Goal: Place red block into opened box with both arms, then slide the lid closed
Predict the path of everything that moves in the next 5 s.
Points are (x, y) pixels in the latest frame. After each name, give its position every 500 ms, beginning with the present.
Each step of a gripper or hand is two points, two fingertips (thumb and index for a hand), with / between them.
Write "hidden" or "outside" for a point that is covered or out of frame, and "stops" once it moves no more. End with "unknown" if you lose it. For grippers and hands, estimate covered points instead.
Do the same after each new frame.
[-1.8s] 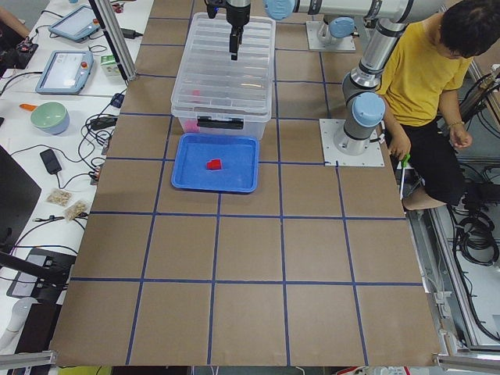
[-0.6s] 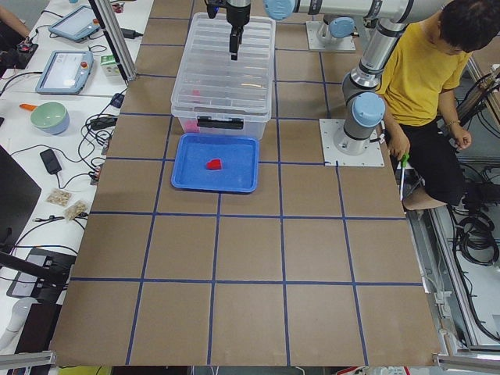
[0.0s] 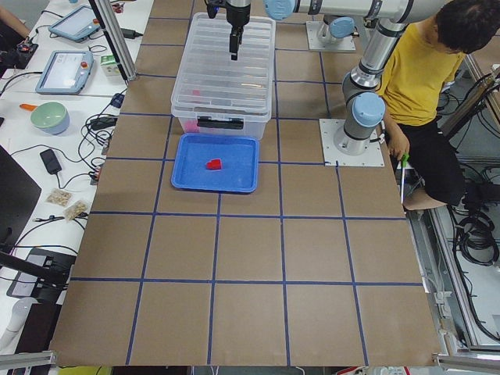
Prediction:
clear ribbed plastic lid: (227, 63) (227, 63) (227, 63) (227, 60) (227, 57) (227, 53) (228, 46) (229, 37) (230, 32) stops
robot's right gripper: (231, 7)/outside (231, 17)/(234, 7) (231, 19)/(234, 9) (231, 19)/(234, 9) (231, 19)/(234, 9) (231, 17)/(233, 8) (230, 11)/(232, 2) (230, 4)/outside (230, 0)/outside stops

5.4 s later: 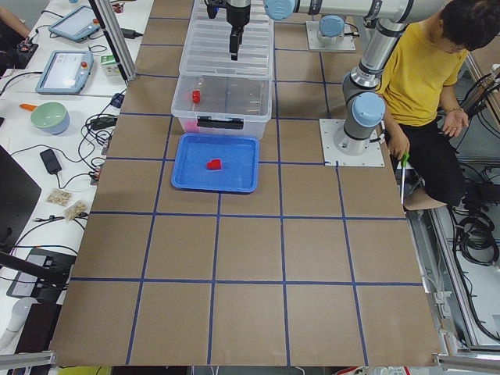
red block: (214, 164) (214, 164) (214, 164) (214, 164) (214, 164) (214, 164) (214, 164) (214, 163) (211, 152) (208, 141) (209, 128)
human hand on the left: (408, 155)/(401, 159) (409, 154)/(402, 159) (411, 154)/(404, 160) (415, 157)/(410, 164) (420, 155)/(414, 162) (425, 149)/(418, 158) (436, 131)/(430, 140) (473, 62)/(478, 59) stops
human hand on the right: (444, 129)/(446, 134) (440, 126)/(441, 132) (436, 124)/(437, 131) (435, 127)/(437, 133) (430, 133)/(431, 139) (422, 140)/(423, 147) (415, 147)/(416, 155) (413, 150)/(414, 159) stops
robot's left gripper: (234, 61)/(238, 46) (234, 61)/(239, 46) (232, 87)/(237, 71) (226, 123)/(231, 102) (213, 155)/(216, 134) (214, 170)/(214, 151) (219, 173)/(217, 154) (221, 174)/(218, 156) (220, 171)/(218, 161) (216, 160)/(214, 153) (216, 123)/(216, 117)

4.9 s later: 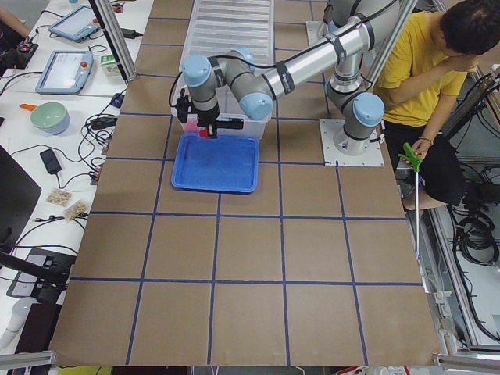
red block: (206, 133) (215, 114) (224, 97) (229, 107) (230, 112) hidden hidden hidden hidden hidden hidden
human hand on the left: (472, 62)/(479, 57) (472, 62)/(479, 57) (472, 62)/(479, 57) (472, 62)/(479, 57) (472, 62)/(479, 58) (470, 61)/(477, 58) (467, 60)/(475, 59) (465, 59)/(472, 60) (463, 58)/(471, 59) (456, 54)/(464, 57) (452, 53)/(459, 56)
robot's left gripper: (215, 136)/(215, 129) (224, 97)/(224, 91) (231, 103)/(232, 97) (236, 111)/(236, 106) (237, 116)/(237, 111) (237, 119)/(237, 113) (239, 121)/(239, 115) (237, 124)/(237, 113) (234, 113)/(233, 97) (235, 84)/(235, 68) (238, 63)/(239, 48)

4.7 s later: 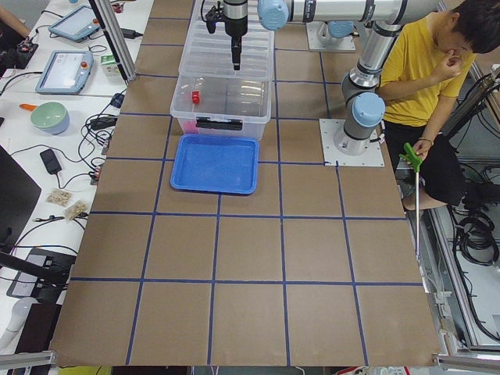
clear ribbed plastic lid: (230, 30) (230, 30) (230, 30) (230, 30) (230, 30) (230, 31) (230, 32) (229, 34) (229, 39) (228, 46) (226, 54)
robot's left gripper: (237, 71)/(237, 56) (234, 61)/(236, 46) stops
robot's right gripper: outside outside outside outside outside outside outside (238, 0)/outside (237, 3)/outside (236, 7)/outside (233, 16)/(232, 6)

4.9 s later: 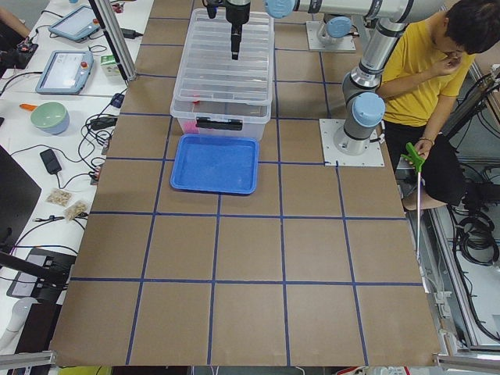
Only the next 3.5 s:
robot's right gripper: (234, 14)/(232, 4) (233, 18)/(232, 8) (233, 18)/(231, 8) (231, 14)/(229, 3) outside outside outside outside

